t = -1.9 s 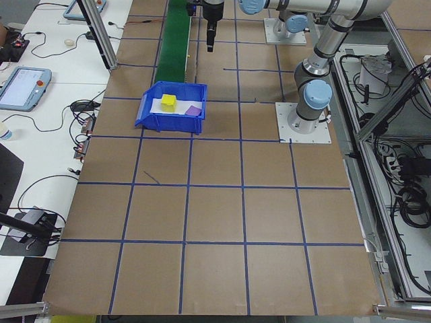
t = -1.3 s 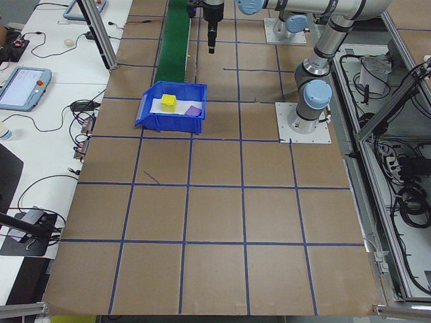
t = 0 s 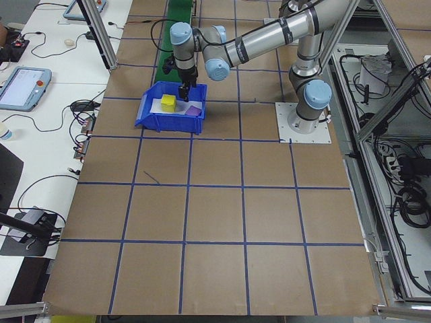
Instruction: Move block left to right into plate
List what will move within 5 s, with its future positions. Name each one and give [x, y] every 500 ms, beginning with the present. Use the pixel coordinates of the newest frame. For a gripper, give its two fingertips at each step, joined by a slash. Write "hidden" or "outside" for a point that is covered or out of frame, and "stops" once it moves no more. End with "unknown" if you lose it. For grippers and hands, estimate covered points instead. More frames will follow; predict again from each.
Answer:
purple block: [193, 112] [193, 112] [193, 112] [193, 112] [193, 112] [190, 107] [186, 100] [181, 92] [177, 78] [173, 66] [170, 68]
right gripper: [182, 99]/[187, 101] [181, 105]/[187, 107] [180, 108]/[186, 111] [178, 111]/[184, 113] [180, 114]/[190, 109] [179, 110]/[188, 102] [176, 102]/[183, 95] [174, 93]/[179, 86] [171, 80]/[174, 73] [169, 69]/[170, 62] [166, 71]/[167, 64]

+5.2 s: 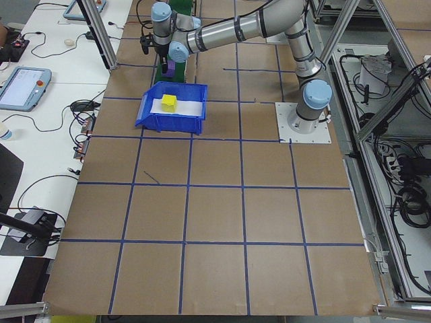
purple block: [168, 69] [169, 65] [169, 62] [169, 59] [170, 55] [170, 51] [170, 47] [171, 43] [172, 39] hidden hidden
yellow block: [168, 103] [168, 103] [168, 103] [168, 103] [168, 103] [168, 103] [168, 103] [167, 103] [165, 103] [167, 91] [169, 79]
right gripper: [164, 73]/[166, 65] [162, 74]/[163, 66] [159, 76]/[161, 68] [157, 84]/[159, 75] [157, 101]/[159, 93] [160, 105]/[162, 97] [162, 109]/[164, 100] [163, 109]/[165, 100] [163, 106]/[165, 98] [165, 95]/[167, 87] [167, 83]/[169, 74]

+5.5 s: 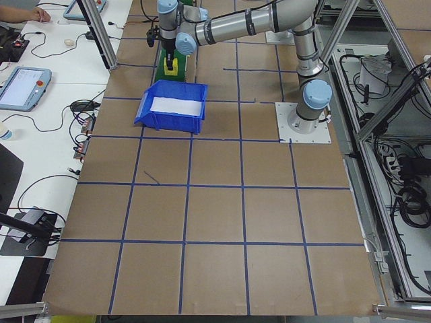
yellow block: [170, 67] [170, 67] [170, 68] [170, 64] [171, 60] [172, 56] [172, 52] [173, 48] [173, 45] [174, 41] [174, 37]
right gripper: [170, 70]/[170, 62] [169, 70]/[170, 61] [168, 69]/[169, 61] [185, 59]/[185, 51] [205, 46]/[205, 39] [205, 51]/[205, 44] [205, 56]/[205, 50] [206, 58]/[206, 52] [206, 57]/[206, 51] [206, 56]/[206, 50] [208, 53]/[208, 47]

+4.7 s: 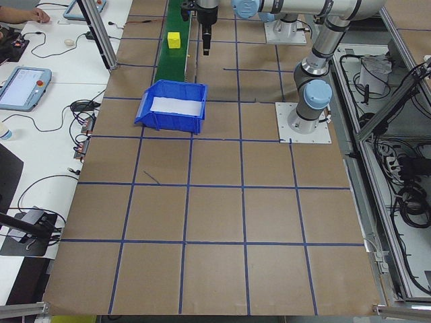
yellow block: [174, 40] [175, 36] [175, 32] [176, 29] [176, 26] [177, 23] [178, 16] [178, 4] hidden hidden hidden
right gripper: [206, 55]/[206, 49] [209, 52]/[209, 46] stops
left gripper: outside outside outside outside [180, 19]/[180, 12] [178, 23]/[179, 15] [178, 20]/[178, 12] [178, 8]/[179, 1] outside outside outside

